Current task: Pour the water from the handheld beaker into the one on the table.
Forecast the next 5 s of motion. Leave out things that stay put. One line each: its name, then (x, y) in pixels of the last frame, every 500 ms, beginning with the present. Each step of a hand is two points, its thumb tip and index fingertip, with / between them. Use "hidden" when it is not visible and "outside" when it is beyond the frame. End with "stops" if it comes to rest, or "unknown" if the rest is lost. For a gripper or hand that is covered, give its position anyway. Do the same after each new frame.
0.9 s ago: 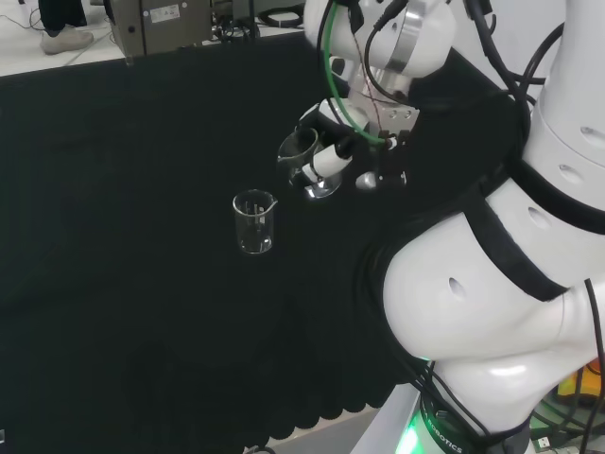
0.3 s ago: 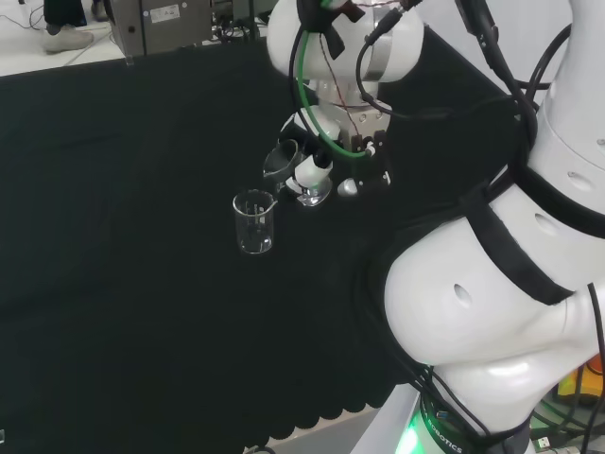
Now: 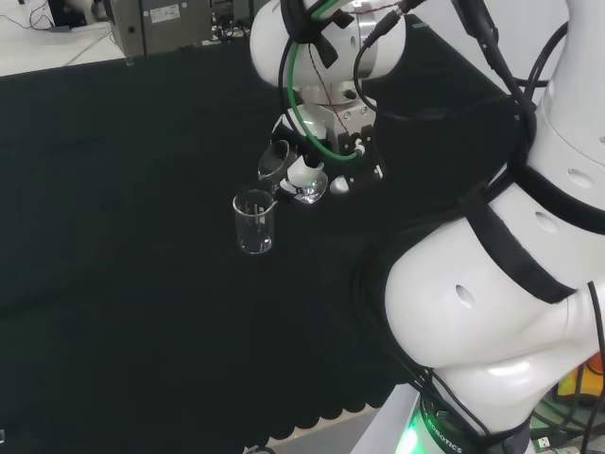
clear glass beaker: (292, 172) (287, 170) (287, 172) (286, 176) (284, 178) (275, 170) (267, 156) (279, 170) (288, 180) (284, 179) (283, 178)
robot hand: (279, 194)/(283, 146) (275, 196)/(274, 147) (277, 196)/(272, 149) (277, 199)/(271, 154) (276, 204)/(268, 158) (268, 200)/(260, 152) (261, 186)/(254, 139) (274, 198)/(266, 152) (282, 204)/(273, 162) stops

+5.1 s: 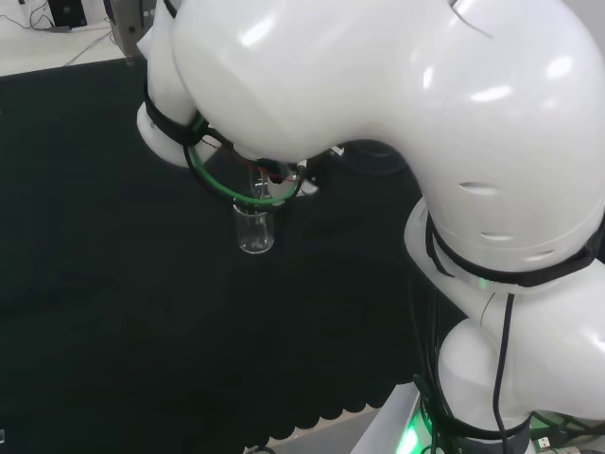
robot hand: (277, 203)/(268, 162) (275, 203)/(267, 161) (273, 200)/(265, 159) (271, 198)/(263, 158) (269, 196)/(261, 157) (268, 195)/(260, 157) (268, 194)/(259, 156) (266, 191)/(257, 153) (266, 184)/(257, 146) (268, 179)/(262, 138) (269, 174)/(268, 130)

